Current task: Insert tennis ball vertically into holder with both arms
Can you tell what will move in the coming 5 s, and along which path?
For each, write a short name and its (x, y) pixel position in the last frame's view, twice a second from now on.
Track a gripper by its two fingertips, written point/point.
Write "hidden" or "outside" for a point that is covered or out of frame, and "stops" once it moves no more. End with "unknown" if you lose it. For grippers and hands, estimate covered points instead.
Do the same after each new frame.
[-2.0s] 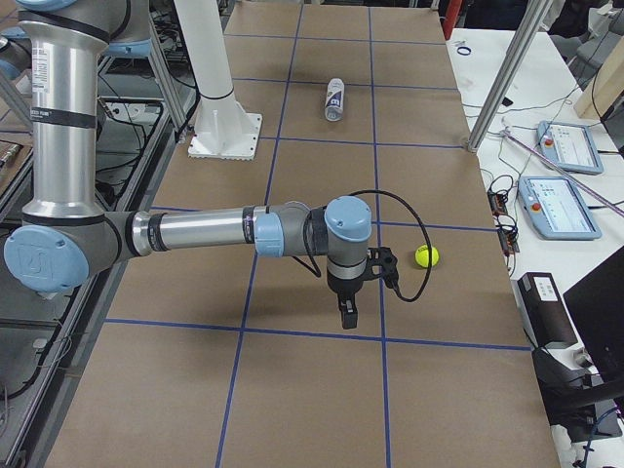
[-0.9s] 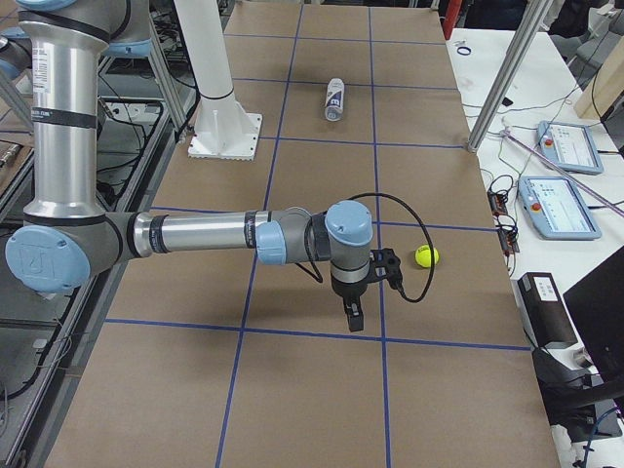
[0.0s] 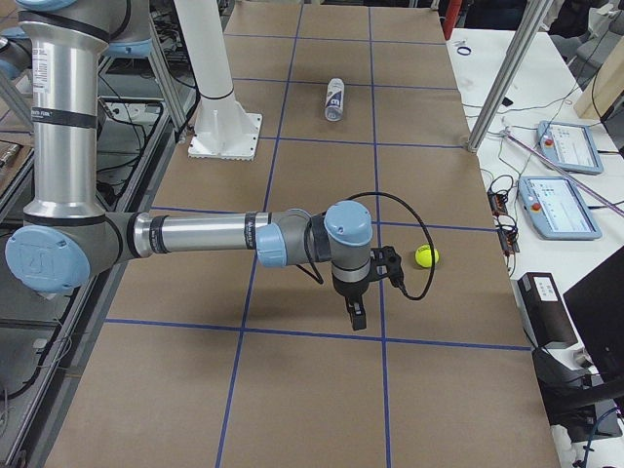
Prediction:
robot's left gripper: outside (396, 14)/(381, 22) (387, 46)/(369, 50) (361, 78)/(340, 78) (355, 86)/(334, 85) (345, 100)/(325, 99) (340, 105)/(320, 105) (340, 109)/(320, 108) (340, 115)/(320, 114) stops

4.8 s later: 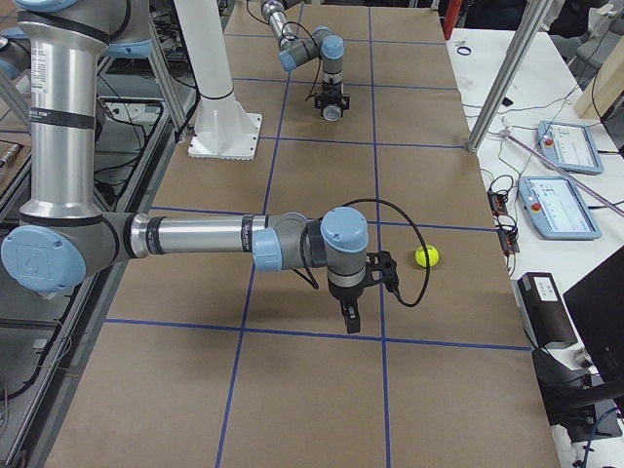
clear tennis ball can: (333, 99) (332, 98) (332, 96) (332, 93) (341, 92) (350, 93) (359, 104) (360, 110) stops
robot's left gripper: (340, 118)/(321, 117) (339, 117)/(322, 116) (341, 106)/(323, 107) (344, 99)/(325, 103) (351, 84)/(330, 89) (367, 79)/(347, 85) (376, 90)/(358, 96) (374, 95)/(356, 100) stops
robot's right gripper: (344, 295)/(351, 328) (344, 292)/(351, 325) (344, 291)/(351, 324) (344, 291)/(351, 324) (344, 290)/(352, 323) (344, 288)/(352, 321) (345, 288)/(353, 320) (349, 274)/(355, 307) (354, 236)/(354, 266) (351, 218)/(348, 243) (339, 222)/(337, 245)

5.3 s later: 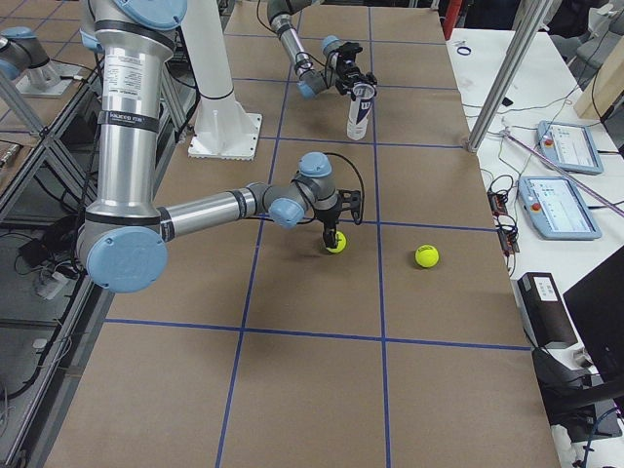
clear tennis ball can: (360, 111) (359, 112) (358, 114) (357, 115) (355, 116) (353, 118) stops
yellow tennis ball: (334, 242) (337, 237) (339, 232) (342, 228) (350, 193) (358, 155) (366, 116) (362, 89) (353, 112) (347, 139) (347, 139)
robot's left gripper: (373, 97)/(355, 102) (373, 97)/(355, 102) (373, 97)/(354, 103) (371, 100)/(352, 104) (367, 102)/(348, 106) (364, 105)/(345, 109) stops
robot's right gripper: (336, 225)/(334, 248) (333, 232)/(331, 254) (332, 236)/(331, 253) (336, 225)/(336, 240) (350, 197)/(350, 212) (365, 156)/(365, 172) (367, 112)/(364, 126) (359, 78)/(355, 92) (355, 76)/(350, 91) (357, 77)/(351, 93) (362, 81)/(357, 98)

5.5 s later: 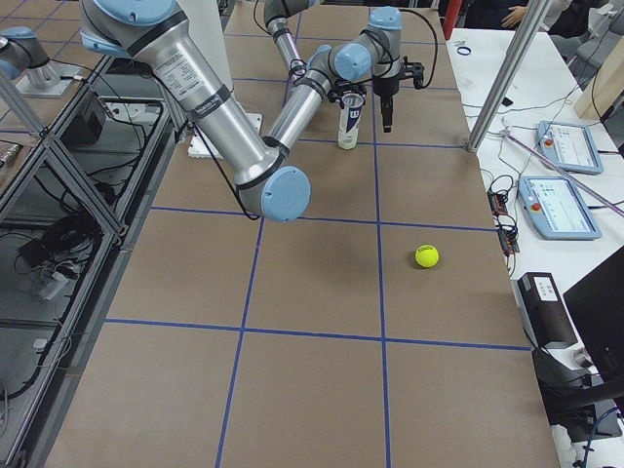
yellow tennis ball: (426, 256) (426, 256) (426, 256) (426, 256) (426, 256) (426, 256) (426, 224) (425, 187) (403, 152) (378, 116) (355, 82)
robot's right gripper: (385, 114)/(386, 132) (414, 179)/(421, 200) (421, 232)/(429, 254) (418, 241)/(426, 264) (421, 245)/(429, 267) (419, 246)/(426, 266) (425, 237)/(430, 252) (421, 185)/(423, 200) (395, 125)/(393, 141) (374, 86)/(369, 101) (354, 78)/(348, 91)

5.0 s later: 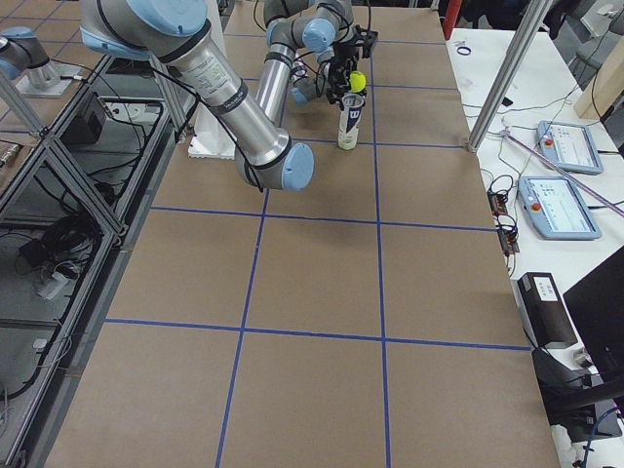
yellow tennis ball: (355, 82) (353, 92) (351, 103) (350, 117) (349, 126) stops
robot's left gripper: (362, 107)/(343, 111) (362, 107)/(343, 111) (362, 107)/(343, 111) (362, 107)/(343, 111) (363, 102)/(342, 106) (368, 89)/(346, 93) (386, 75)/(366, 83) (404, 56)/(388, 66) (409, 25)/(396, 34) (400, 1)/(388, 12) (392, 3)/(380, 14)
robot's right gripper: (355, 78)/(349, 90) (350, 83)/(344, 95) (350, 78)/(342, 95) (358, 77)/(351, 95) (387, 101)/(385, 120) (406, 153)/(411, 176) (415, 217)/(424, 245) (390, 287)/(396, 322) (368, 314)/(370, 352) (363, 316)/(365, 354) (364, 322)/(368, 359)

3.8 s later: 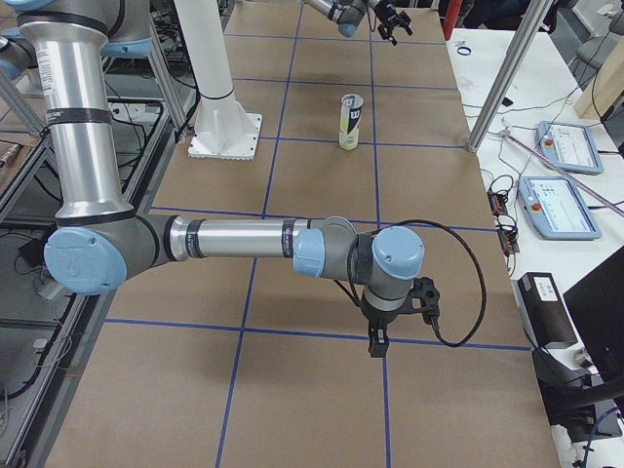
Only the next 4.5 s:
robot's left gripper: (408, 38)/(394, 48) (405, 3)/(392, 14) (394, 3)/(382, 14) outside/(377, 0) outside outside outside stops
robot's right gripper: (371, 311)/(374, 348) (364, 316)/(366, 354) (363, 321)/(366, 358) (365, 322)/(369, 360) (364, 323)/(368, 361) (363, 323)/(367, 361) (363, 323)/(366, 361) (360, 326)/(363, 364) stops

